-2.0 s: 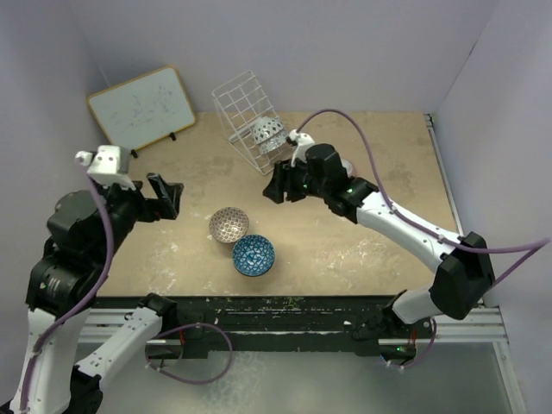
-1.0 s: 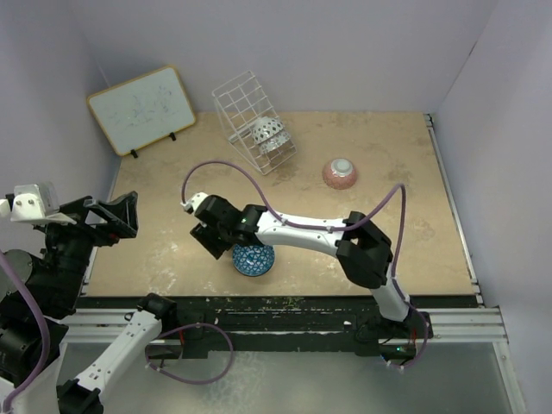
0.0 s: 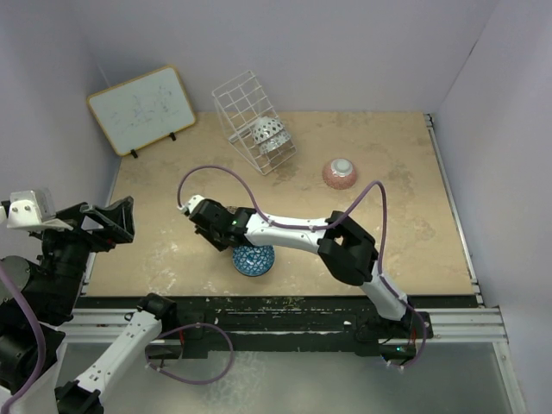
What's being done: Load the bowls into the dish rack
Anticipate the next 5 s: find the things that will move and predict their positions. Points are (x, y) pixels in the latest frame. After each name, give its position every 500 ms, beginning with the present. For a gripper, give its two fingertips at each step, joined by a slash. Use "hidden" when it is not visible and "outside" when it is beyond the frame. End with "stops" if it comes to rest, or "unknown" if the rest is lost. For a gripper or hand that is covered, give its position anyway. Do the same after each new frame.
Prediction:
brown lattice-patterned bowl: (229, 224) (227, 196) (224, 154) (240, 111) (260, 95) (259, 110) (257, 114) (258, 116) (259, 118) stops
robot's left gripper: (87, 201)/(129, 196) (85, 203)/(127, 198) (81, 202)/(124, 198) stops
robot's right gripper: (219, 239)/(221, 237) (209, 224)/(209, 223) (223, 144)/(223, 144) (244, 102)/(244, 102) (272, 84)/(272, 84) (267, 106)/(267, 106) (266, 107)/(266, 107) (266, 110)/(266, 110) (268, 110)/(266, 115) (272, 112)/(270, 120) (276, 116)/(274, 125)

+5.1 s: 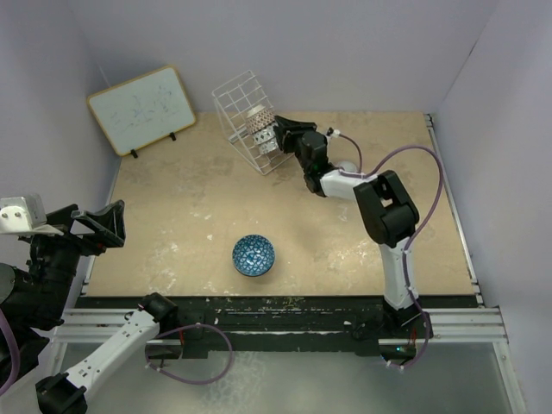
red-and-white bowl with blue interior: (254, 254) (254, 254) (254, 254) (254, 254) (254, 254) (254, 254) hidden (248, 223) (235, 155) (237, 107) (247, 90)
robot's left gripper: (77, 203)/(120, 200) (78, 202)/(121, 199) (86, 190)/(129, 187) (89, 187)/(132, 185) (82, 195)/(126, 192) (80, 196)/(124, 193) (80, 196)/(123, 193) (76, 197)/(119, 194) (66, 200)/(110, 196) (63, 202)/(108, 198) (57, 207)/(102, 202)
robot's right gripper: (277, 118)/(275, 126) (283, 121)/(284, 131) (248, 187)/(266, 189) (232, 253)/(249, 243) (232, 268)/(243, 260) (238, 267)/(243, 263) (242, 257)/(242, 257) (234, 229)/(234, 229) (234, 153)/(234, 153) (242, 98)/(242, 98) (255, 90)/(255, 90)

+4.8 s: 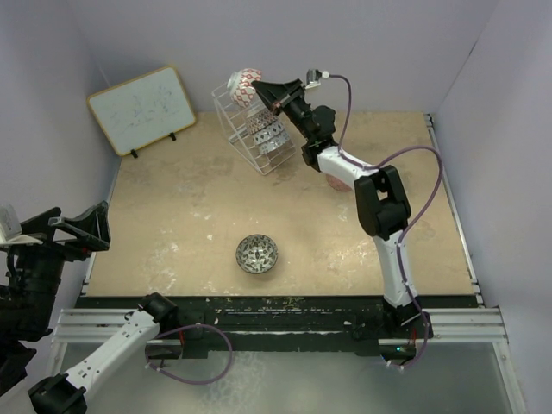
red-and-white bowl with blue interior: (245, 87) (250, 93) (252, 102) (254, 107) stops
robot's right gripper: (251, 84)/(251, 84) (259, 92)/(259, 92) (261, 105)/(261, 105) (263, 103)/(263, 103) (266, 104)/(266, 104) (269, 108)/(269, 110) (273, 106)/(271, 112) (279, 106)/(277, 114) (252, 140)/(265, 150) (234, 244)/(254, 235) (237, 269)/(250, 258)

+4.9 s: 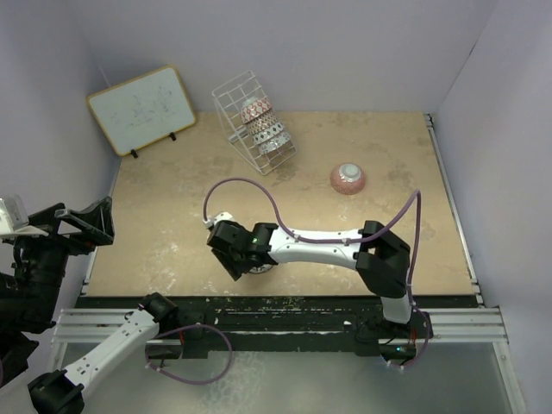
pink bowl with black floral interior: (256, 254) (256, 254) (257, 252) (251, 225) (232, 162) (230, 105) (241, 82) (250, 84) (249, 92) (248, 96) (249, 98)
robot's left gripper: (63, 201)/(108, 196) (62, 201)/(107, 196) (62, 203)/(106, 198) (59, 206)/(103, 201) (47, 209)/(91, 203) (41, 211)/(86, 205) (41, 211)/(87, 205) (43, 212)/(88, 206) (41, 214)/(87, 207) stops
robot's right gripper: (235, 269)/(249, 258) (243, 268)/(249, 263) (247, 264)/(248, 264) (237, 246)/(238, 246) (225, 161)/(226, 161) (239, 95)/(239, 95) (250, 75)/(250, 75) (259, 80)/(259, 80) (257, 94)/(257, 94) stops

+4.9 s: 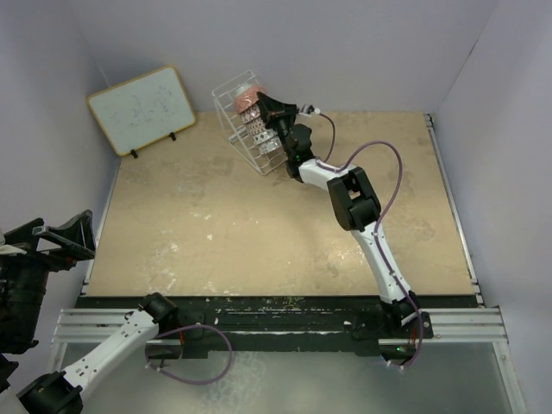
pink bowl with white foot: hidden hidden hidden (348, 179) (348, 179) (348, 179) (348, 179) (348, 179) (347, 180) (332, 190) (283, 209)
robot's left gripper: (41, 216)/(87, 210) (41, 217)/(87, 210) (40, 217)/(86, 210) (39, 218)/(85, 211) (40, 217)/(86, 211) (56, 213)/(100, 209) (121, 186)/(162, 190) (201, 164)/(235, 176) (194, 172)/(227, 184) (181, 180)/(215, 191) (198, 191)/(230, 201)
robot's right gripper: (257, 95)/(257, 95) (258, 94)/(258, 96) (262, 92)/(260, 99) (263, 92)/(261, 104) (268, 99)/(266, 111) (284, 95)/(294, 118) (351, 142)/(373, 161) (351, 145)/(375, 157) (346, 162)/(370, 171) (329, 173)/(350, 182) (280, 185)/(301, 194)

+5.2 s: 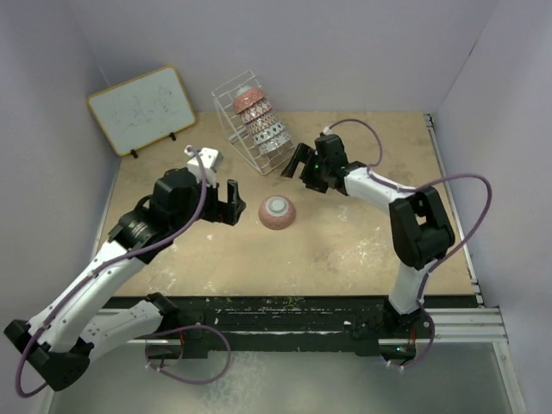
robot's left gripper: (213, 195)/(243, 204) (247, 205)/(274, 207) (258, 214)/(283, 210) (255, 218)/(276, 209) (255, 218)/(274, 207) (258, 216)/(274, 203) (261, 215)/(273, 205) (262, 214)/(275, 202) (253, 211)/(273, 201) (256, 214)/(277, 205) (262, 210)/(279, 203)
robot's right gripper: (284, 174)/(306, 185) (313, 171)/(335, 183) (312, 180)/(334, 190) (316, 187)/(337, 197) (317, 188)/(338, 198) (317, 189)/(338, 198) (317, 189)/(338, 198) stops

